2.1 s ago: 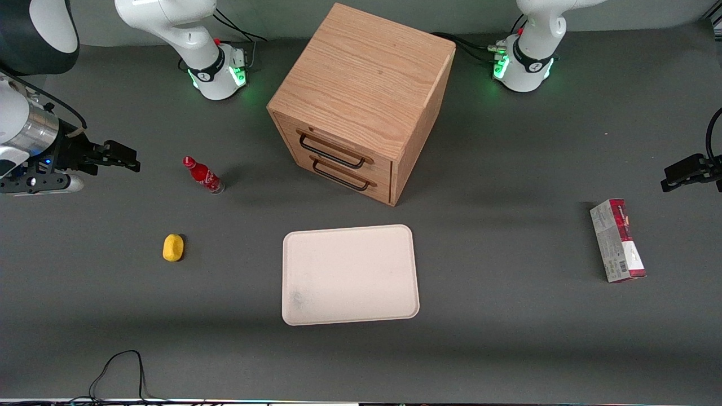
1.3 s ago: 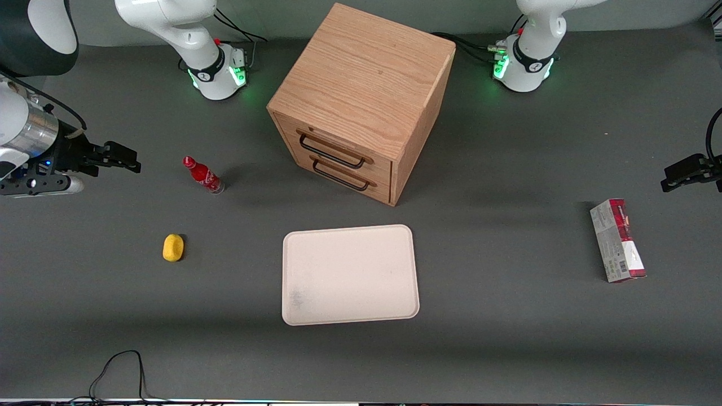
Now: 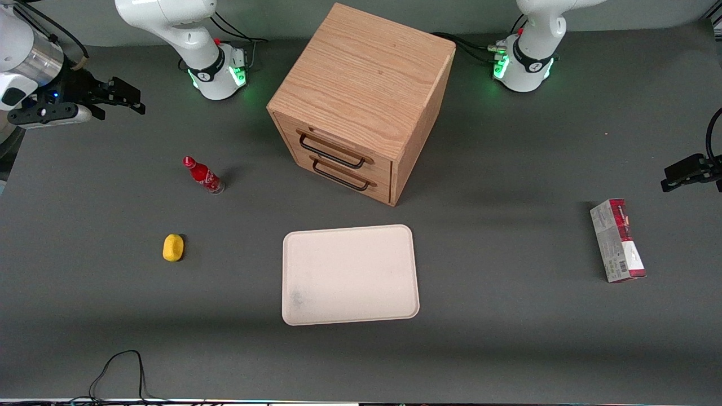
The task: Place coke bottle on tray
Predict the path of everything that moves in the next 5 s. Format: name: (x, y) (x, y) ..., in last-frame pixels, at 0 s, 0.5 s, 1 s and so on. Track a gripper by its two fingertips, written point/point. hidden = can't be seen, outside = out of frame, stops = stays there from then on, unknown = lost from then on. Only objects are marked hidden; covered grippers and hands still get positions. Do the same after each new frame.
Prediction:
red coke bottle: (204, 175) (204, 175) (204, 175) (204, 175) (204, 175) (204, 175) (204, 175) (206, 175) (206, 176) (199, 174) (175, 170)
gripper: (106, 116)/(143, 111) (126, 130)/(161, 125) (150, 153)/(182, 149) (168, 165)/(198, 161) (174, 167)/(204, 163) (176, 166)/(205, 163) (177, 166)/(206, 162) (185, 167)/(203, 164) (190, 167)/(199, 165) (182, 166)/(193, 164) (150, 156)/(162, 154)

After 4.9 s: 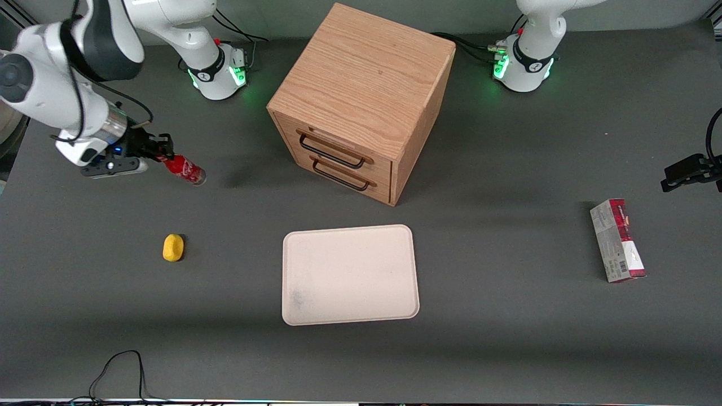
red coke bottle: (183, 169) (151, 173) (151, 182) (209, 198) (260, 226) (280, 266) (288, 287) (293, 293) stops
gripper: (160, 158)/(171, 157) (123, 162)/(135, 161) (110, 170)/(124, 170) (185, 190)/(198, 192) (243, 214)/(256, 216) (262, 263)/(274, 266) (268, 281)/(279, 284) (276, 284)/(287, 287) (271, 285)/(290, 291) (264, 282)/(297, 292) (263, 283)/(296, 293)

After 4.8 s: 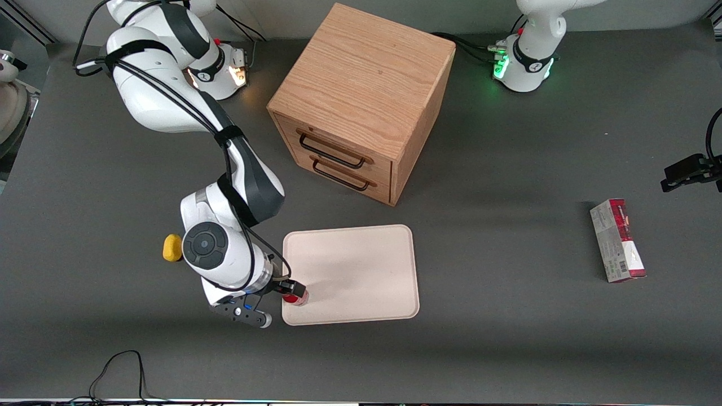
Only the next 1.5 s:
gripper: (264, 282)/(297, 292) (252, 275)/(286, 286) (220, 251)/(256, 258) (154, 209)/(193, 209)

